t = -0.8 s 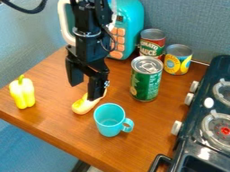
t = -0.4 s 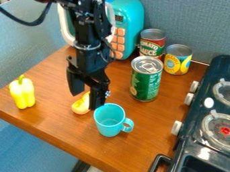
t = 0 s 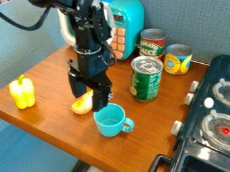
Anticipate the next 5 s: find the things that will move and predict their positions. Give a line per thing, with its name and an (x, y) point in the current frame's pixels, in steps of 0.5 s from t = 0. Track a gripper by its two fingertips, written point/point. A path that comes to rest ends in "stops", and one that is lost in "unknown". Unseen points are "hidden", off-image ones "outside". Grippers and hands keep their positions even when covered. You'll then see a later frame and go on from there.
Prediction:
turquoise plastic cup: (112, 120) (112, 120) (112, 120) (113, 120) (117, 123) (110, 115) (80, 65) (63, 49) (56, 57) (51, 64) (49, 68)
black robot gripper: (80, 96)/(98, 110) (84, 97)/(104, 111) (94, 106)/(114, 120) (96, 114)/(113, 127) (100, 116)/(109, 122) (94, 108)/(99, 111) (63, 63)/(68, 65) (47, 49)/(52, 49) (39, 57)/(45, 56) (34, 65)/(42, 63) (31, 70)/(41, 67)

